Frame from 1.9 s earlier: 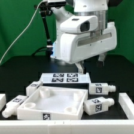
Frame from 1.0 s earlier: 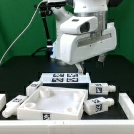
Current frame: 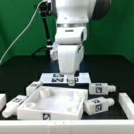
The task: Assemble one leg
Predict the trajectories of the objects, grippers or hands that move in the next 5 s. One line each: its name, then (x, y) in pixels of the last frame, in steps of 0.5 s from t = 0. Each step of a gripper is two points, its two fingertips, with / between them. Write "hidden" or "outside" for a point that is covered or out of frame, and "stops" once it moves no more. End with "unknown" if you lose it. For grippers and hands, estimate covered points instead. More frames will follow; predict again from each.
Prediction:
white square tabletop: (55, 103) (55, 103) (55, 103) (55, 105) (63, 106) (75, 108) (82, 108) (84, 108) stops
white table leg: (98, 106) (98, 106) (98, 106) (99, 106) (104, 106) (110, 106) (117, 106) (119, 106) stops
gripper: (72, 83)/(75, 76) (66, 93)/(70, 83) (67, 96)/(70, 88) (68, 92)/(68, 91) (71, 92)/(71, 91) (82, 94)/(82, 93) (89, 93)/(89, 93) (83, 89)/(83, 81) (54, 82)/(61, 76) (53, 83)/(64, 76) (33, 79)/(52, 76)

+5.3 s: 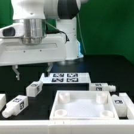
white table leg: (34, 89) (34, 89) (34, 89) (34, 89) (34, 89) (34, 89) (34, 89) (34, 89) (35, 89) (42, 75) (45, 69)
gripper: (23, 78)/(44, 76) (19, 79)/(39, 79) (19, 81)/(38, 81) (23, 80)/(41, 79) (23, 78)/(41, 76) (23, 79)/(41, 80) (24, 81)/(41, 82) (23, 88)/(40, 89) (29, 90)/(39, 90) (34, 81)/(42, 82) (41, 72)/(50, 71)

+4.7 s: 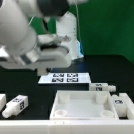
white table leg: (44, 69) (46, 70) (53, 68) (64, 67) (75, 72) (81, 78) (98, 84) (103, 90) (109, 94) (109, 96) (108, 96)
gripper: (39, 70)/(48, 70) (40, 73)/(49, 72) (52, 61)/(62, 60) (53, 63)/(63, 62) (75, 69)/(86, 68) (75, 71)/(86, 70) (94, 77)/(105, 76) (92, 82)/(104, 81) (104, 86)/(115, 85) (105, 87)/(117, 86) (102, 87)/(114, 86)

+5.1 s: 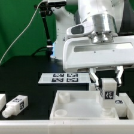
white table leg: (108, 95) (109, 98) (108, 99) (108, 99) (108, 99) (108, 99) (108, 99) (108, 99) (108, 99) (106, 100) (105, 100)
gripper: (103, 87)/(114, 86) (103, 90)/(114, 89) (103, 91)/(114, 90) (92, 86)/(119, 84) (95, 85)/(122, 82) (93, 83)/(120, 79) (93, 84)/(120, 81) (93, 83)/(119, 79) (94, 88)/(121, 85) (95, 89)/(112, 88) (98, 89)/(110, 88)

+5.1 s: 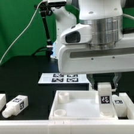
white table leg: (105, 100) (108, 99) (110, 99) (110, 99) (110, 99) (110, 99) (110, 99) (109, 99) (109, 100) stops
gripper: (98, 89)/(110, 88) (104, 88)/(115, 89) (110, 87)/(118, 91) (104, 86)/(125, 92) (97, 90)/(123, 91) (95, 92)/(121, 89) (96, 93)/(120, 87) (103, 91)/(113, 89) (103, 90)/(114, 89) (104, 89)/(115, 91) (109, 88)/(117, 92)

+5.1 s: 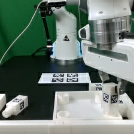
gripper: (110, 88)/(118, 92) (103, 87)/(126, 93) (98, 90)/(126, 91) (98, 93)/(124, 89) (104, 93)/(118, 90) (105, 92)/(116, 90) (103, 91)/(115, 92) (103, 91)/(111, 94) (104, 90)/(111, 94) (98, 89)/(122, 94) (96, 92)/(123, 92)

